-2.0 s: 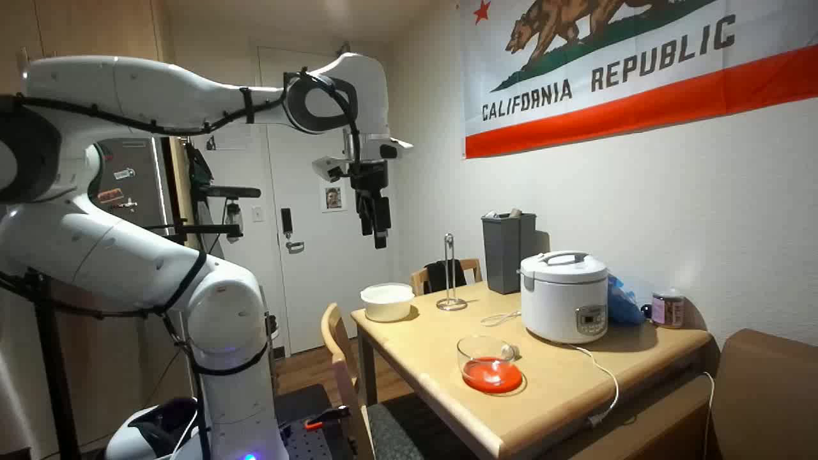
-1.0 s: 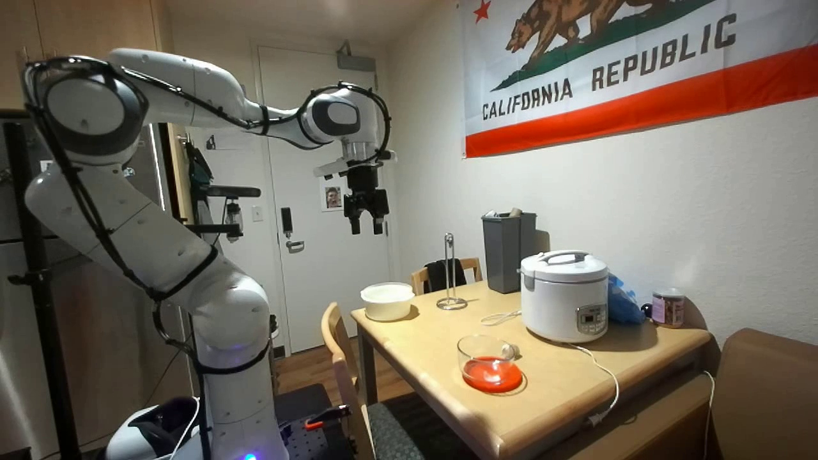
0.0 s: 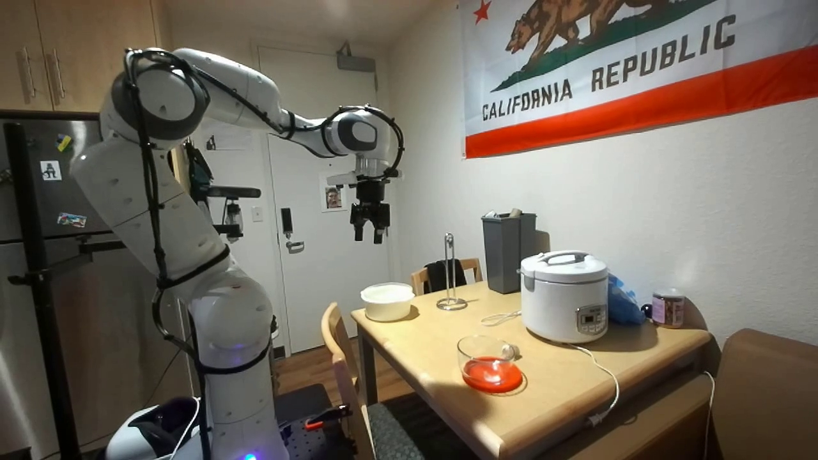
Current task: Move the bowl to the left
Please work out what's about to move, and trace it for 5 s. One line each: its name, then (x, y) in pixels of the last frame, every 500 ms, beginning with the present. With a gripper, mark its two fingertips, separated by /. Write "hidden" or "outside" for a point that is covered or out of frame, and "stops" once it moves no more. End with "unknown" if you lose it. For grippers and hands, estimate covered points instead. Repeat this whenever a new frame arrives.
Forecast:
gripper: (378, 244)/(360, 241) (378, 258)/(366, 256) (380, 256)/(367, 255) (377, 260)/(366, 256) (368, 264)/(360, 260) (368, 264)/(359, 260) (369, 272)/(364, 267) (368, 286)/(370, 281) (371, 294)/(378, 290) stops

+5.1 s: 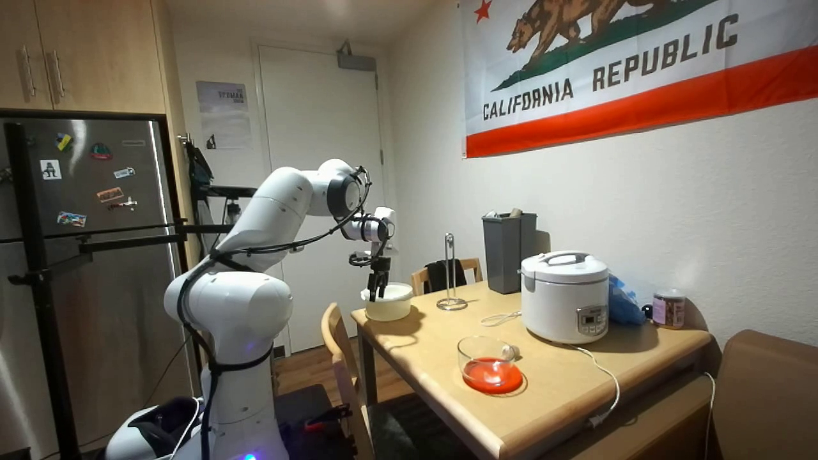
white plastic bowl: (387, 302) (387, 302) (389, 301) (394, 300) (398, 302) (401, 306) (403, 310) (411, 313) (425, 316) (439, 320) (450, 325)
gripper: (372, 302)/(380, 298) (376, 308)/(382, 305) (379, 309)/(381, 307) (384, 304)/(385, 303) (389, 308)/(390, 307) (389, 314)/(391, 313) (387, 319)/(389, 318) (387, 319)/(389, 318) (402, 321)/(404, 320) (418, 324)/(421, 323) (428, 332)/(431, 331)

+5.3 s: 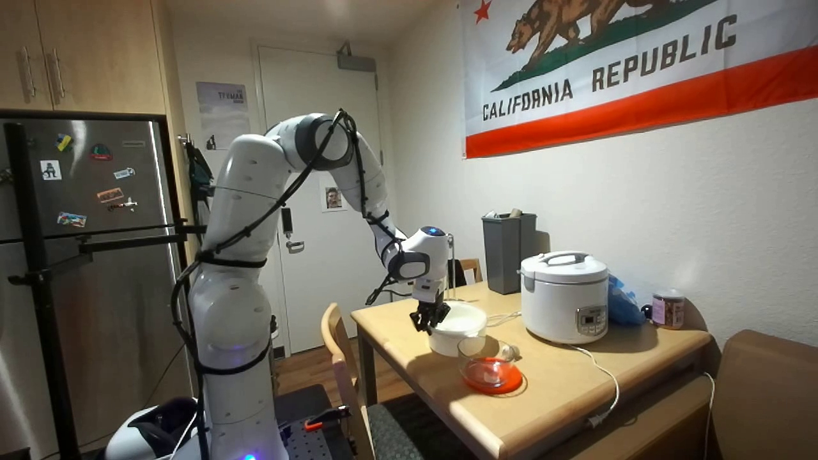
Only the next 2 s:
gripper: (429, 335)/(432, 334) (423, 341)/(430, 339) (407, 345)/(428, 337) (398, 330)/(421, 318) (394, 318)/(418, 305)

